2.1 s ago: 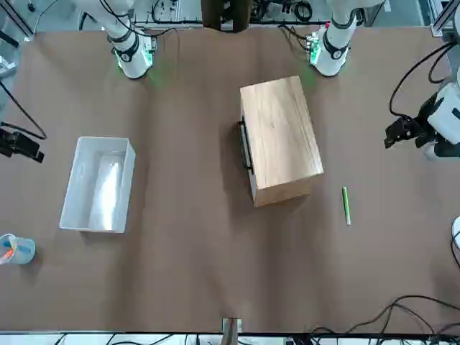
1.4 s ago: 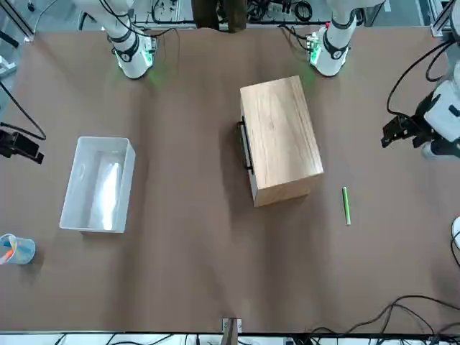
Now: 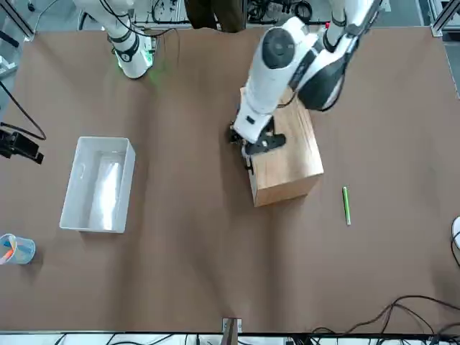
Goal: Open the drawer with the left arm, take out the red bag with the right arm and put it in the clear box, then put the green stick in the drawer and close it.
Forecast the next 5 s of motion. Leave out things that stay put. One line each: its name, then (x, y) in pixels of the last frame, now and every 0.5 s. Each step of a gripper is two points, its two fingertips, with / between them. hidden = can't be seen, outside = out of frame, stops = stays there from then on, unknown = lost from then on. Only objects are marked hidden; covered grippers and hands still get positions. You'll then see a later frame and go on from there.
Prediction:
wooden drawer with black handle: (274, 142) (274, 142) (274, 142) (274, 142) (272, 143) (267, 143) (260, 144) (253, 146) (245, 147) (239, 148) (240, 149)
red cube-shaped bag: hidden hidden hidden hidden hidden (251, 142) (247, 143) (241, 144) (234, 145) (228, 147) (228, 148)
right gripper: (231, 142)/(230, 133) (219, 147)/(217, 140) (222, 149)/(219, 142) (234, 149)/(233, 142) (238, 149)/(237, 143) (234, 150)/(233, 143) (228, 150)/(226, 144) (221, 150)/(219, 144) (213, 151)/(211, 144) (203, 151)/(201, 144) (192, 145)/(188, 137)

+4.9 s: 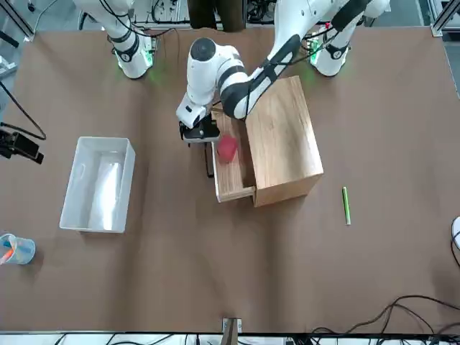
left gripper: (41, 163)/(44, 155) (40, 163)/(42, 155) (40, 163)/(42, 155) (40, 163)/(42, 155) (48, 165)/(51, 157) (83, 174)/(86, 166) (119, 192)/(122, 183) (165, 177)/(171, 170) (213, 146)/(221, 142) (218, 151)/(226, 146) (223, 156)/(232, 150)
right gripper: (190, 146)/(185, 138) (200, 141)/(196, 133) (222, 144)/(219, 136) (269, 153)/(265, 144) (323, 164)/(321, 154) (345, 176)/(344, 167) (341, 193)/(341, 184) (344, 205)/(346, 197) (341, 206)/(348, 203) (345, 207)/(351, 204) (350, 208)/(354, 205)

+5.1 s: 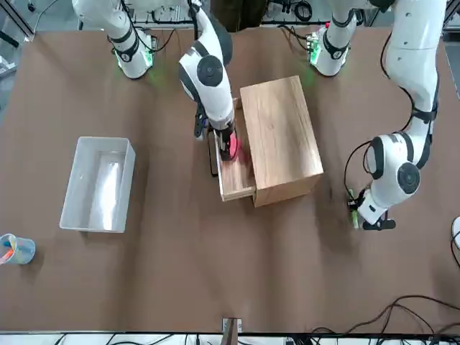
red cube-shaped bag: (231, 147) (231, 147) (231, 147) (230, 144) (234, 140) (229, 140) (223, 142) (216, 144) (165, 164) (111, 184) (91, 199)
green stick: (354, 208) (364, 205) (356, 175) (335, 160) (316, 151) (299, 153) (283, 158) (267, 162) (239, 157) (232, 153) hidden
left gripper: (224, 157)/(233, 151) (225, 158)/(233, 151) (226, 156)/(231, 148) (225, 154)/(231, 145) (228, 151)/(234, 142) (223, 152)/(229, 142) (217, 155)/(223, 144) (211, 158)/(216, 146) (160, 182)/(167, 169) (114, 200)/(118, 188) (97, 208)/(99, 198)
right gripper: (351, 208)/(355, 206) (362, 203)/(366, 201) (354, 173)/(358, 170) (333, 159)/(336, 155) (313, 152)/(317, 148) (296, 153)/(300, 150) (279, 157)/(283, 154) (262, 161)/(267, 158) (234, 155)/(239, 152) (228, 151)/(233, 149) (230, 152)/(237, 149)

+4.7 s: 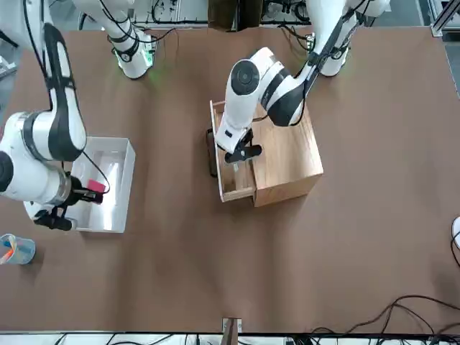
wooden drawer with black handle: (243, 148) (243, 148) (243, 148) (243, 148) (243, 148) (243, 148) (243, 148) (248, 147) (266, 144) (274, 142) (274, 142)
red cube-shaped bag: (95, 190) (88, 204) (89, 209) (89, 214) (89, 219) stops
green stick: (232, 153) hidden hidden hidden (224, 165) (224, 165) (224, 165) (229, 163) hidden hidden hidden
left gripper: (100, 202)/(102, 192) (95, 213)/(97, 203) (115, 202)/(117, 193) (135, 192)/(137, 183) (155, 181)/(157, 173) (176, 177)/(179, 169) (193, 177)/(197, 170) (213, 168)/(216, 162) (229, 153)/(233, 148) (208, 171)/(212, 165) (141, 184)/(147, 177)
right gripper: (229, 151)/(234, 149) (231, 153)/(239, 149) (276, 150)/(281, 144) (322, 147)/(322, 139) (367, 144)/(364, 134) (394, 129)/(393, 121) (399, 126)/(398, 118) (400, 127)/(399, 119) (399, 128)/(398, 120) stops

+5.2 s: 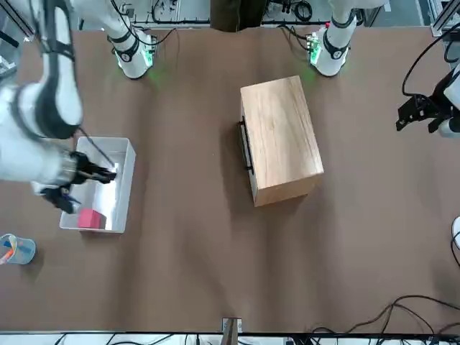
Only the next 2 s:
left gripper: (109, 183)/(116, 175) (73, 177)/(76, 169) (64, 179)/(67, 172) (61, 161)/(63, 154) (56, 145)/(59, 137)

